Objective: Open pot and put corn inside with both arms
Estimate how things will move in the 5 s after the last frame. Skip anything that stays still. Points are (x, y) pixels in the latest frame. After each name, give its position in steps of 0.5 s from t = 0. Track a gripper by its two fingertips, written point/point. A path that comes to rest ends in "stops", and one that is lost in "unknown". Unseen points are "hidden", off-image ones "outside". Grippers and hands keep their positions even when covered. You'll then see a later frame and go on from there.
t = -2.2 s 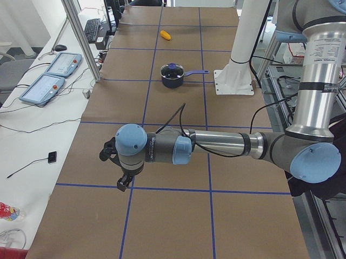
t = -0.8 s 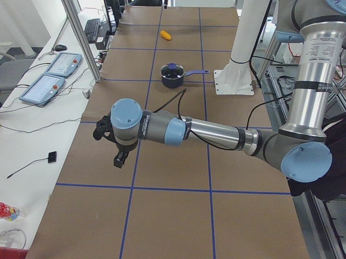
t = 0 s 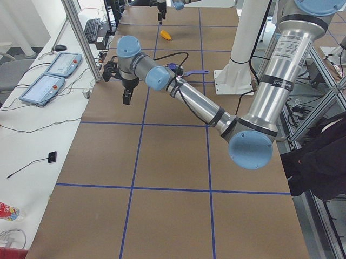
yellow corn cob: (165, 35) hidden hidden hidden hidden hidden hidden hidden hidden hidden (153, 32)
left gripper: (125, 104)/(128, 104) (137, 91)/(140, 91) (149, 79)/(151, 78) (161, 66)/(162, 66) (161, 66)/(163, 65) (161, 66)/(163, 65) (162, 65)/(163, 65) (162, 65)/(163, 64) (162, 65)/(164, 64) (166, 66)/(167, 65) (168, 67)/(169, 65)
right gripper: (161, 24)/(164, 20) (161, 28)/(165, 24) (161, 32)/(165, 28) (162, 35)/(165, 32) (161, 35)/(165, 32) (161, 35)/(165, 33) (161, 36)/(165, 33) (160, 35)/(164, 33) (158, 35)/(162, 32) (154, 34)/(158, 31) (151, 33)/(154, 31)

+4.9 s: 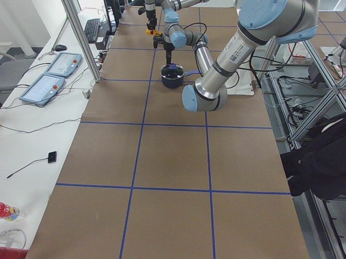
glass lid with blue knob: (172, 70) (172, 70) (172, 70) (172, 70) (171, 78) (169, 86) (166, 102) (162, 120) (160, 137) (161, 142) (161, 142)
yellow corn cob: (154, 32) (153, 32) (152, 32) (151, 31) (151, 35) (151, 38) (155, 47) (161, 56) (169, 64) (175, 71) (171, 77)
left gripper: (168, 66)/(169, 65) (169, 67)/(170, 65) (170, 68)/(171, 66) (171, 69)/(172, 67) (169, 77)/(171, 74) (167, 84)/(170, 82) (162, 100)/(166, 97) (157, 119)/(162, 115) (153, 137)/(158, 133) (154, 142)/(159, 138) (154, 143)/(159, 138)
right gripper: (151, 33)/(155, 31) (151, 33)/(154, 30) (150, 33)/(153, 30) (149, 32)/(152, 30) (149, 36)/(152, 33) (149, 39)/(152, 37) (153, 48)/(156, 46) (159, 57)/(163, 54) (167, 65)/(171, 62) (173, 71)/(177, 67) (172, 70)/(177, 66)

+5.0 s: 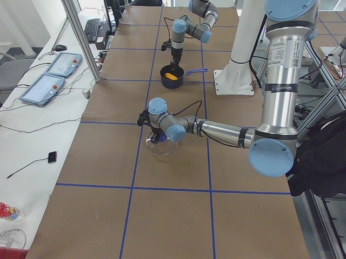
left gripper: (154, 143)/(159, 138) (153, 144)/(158, 139) (152, 145)/(157, 140) (151, 145)/(156, 141) (150, 144)/(155, 141) (149, 143)/(153, 140) (133, 158)/(136, 159) (129, 173)/(132, 174) (129, 187)/(132, 188) (130, 191)/(134, 192) (132, 191)/(136, 192)
right gripper: (172, 70)/(177, 66) (166, 65)/(172, 60) (160, 59)/(166, 54) (156, 51)/(162, 46) (153, 41)/(158, 36) (150, 30)/(155, 27) (147, 16)/(150, 14) outside outside outside outside

